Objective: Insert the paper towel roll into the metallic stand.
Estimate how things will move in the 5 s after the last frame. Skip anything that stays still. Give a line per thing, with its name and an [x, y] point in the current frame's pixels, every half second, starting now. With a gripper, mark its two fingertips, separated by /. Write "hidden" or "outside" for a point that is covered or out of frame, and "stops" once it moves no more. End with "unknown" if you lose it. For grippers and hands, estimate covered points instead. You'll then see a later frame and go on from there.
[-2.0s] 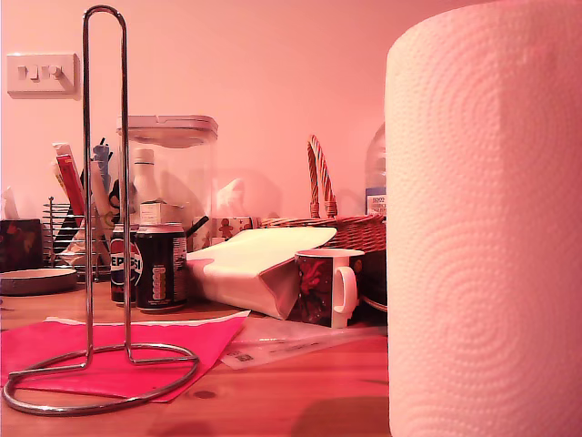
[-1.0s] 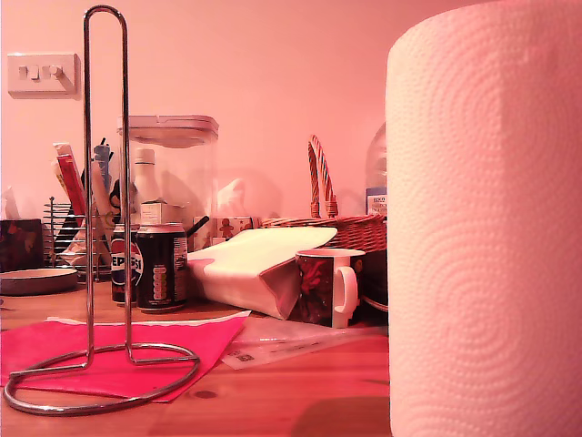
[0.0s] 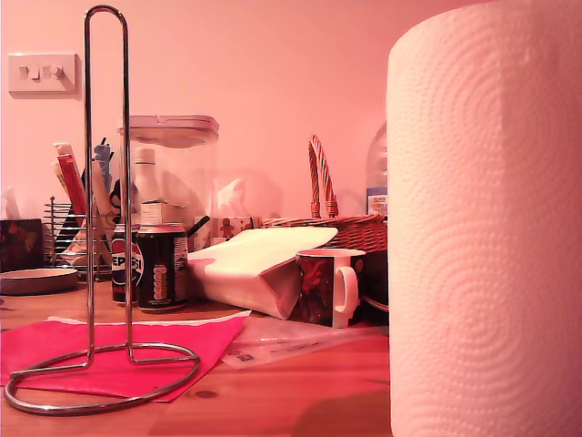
white paper towel roll: [489, 223] [489, 223] [489, 223] [489, 223] [488, 220] [487, 217] [474, 207] [373, 137] [361, 102] [367, 104] [374, 105]
left gripper: outside outside outside outside outside outside outside outside [53, 102]/[63, 94] [52, 162]/[60, 155] [51, 222]/[56, 215]

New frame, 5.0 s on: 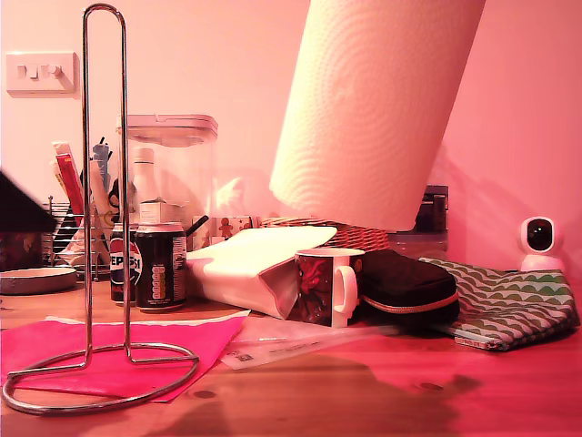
white paper towel roll: [375, 106] [358, 100] [341, 86] [324, 66] [303, 35] [252, 8] [219, 15] [247, 13] [256, 15] [252, 47] [262, 69]
metal wire stand: [105, 239] [105, 239] [105, 239] [105, 239] [113, 239] [133, 242] [163, 245] [202, 248] [228, 249] [235, 239] [242, 234]
pink mailer bag: [113, 354] [113, 354] [113, 354] [113, 354] [118, 356] [133, 364] [159, 374] [183, 381] [195, 385] [189, 381] [185, 378]
left gripper: [51, 228]/[55, 221] [67, 264]/[70, 254] [87, 290]/[81, 279] [112, 309]/[91, 297] [118, 316]/[104, 307] [135, 321]/[125, 314] [165, 329]/[157, 323] [203, 338]/[196, 331] [228, 344]/[221, 336] [234, 323]/[227, 316] [241, 311]/[233, 306]

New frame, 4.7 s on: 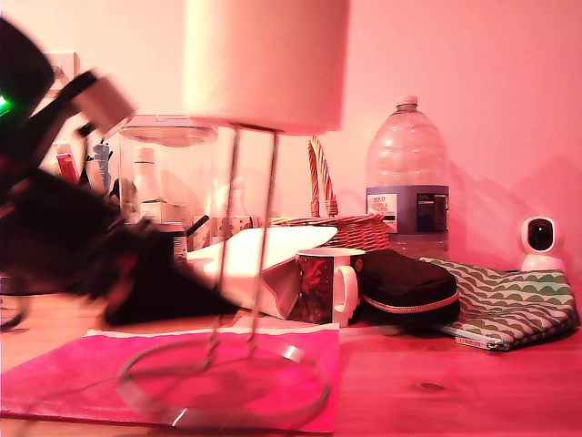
white paper towel roll: [266, 60] [259, 76] [258, 83] [260, 84] [261, 84] [258, 86] [254, 175] [253, 234] stops
metal wire stand: [238, 231] [244, 236] stops
left gripper: [237, 309]/[229, 303] [244, 313]/[236, 307] [240, 332]/[233, 326] [220, 327]/[220, 319] [171, 275]/[176, 265] [124, 171]/[129, 164] [100, 102]/[105, 93] [95, 60]/[99, 48] [87, 51]/[91, 38] [74, 68]/[79, 56] [43, 69]/[47, 61]

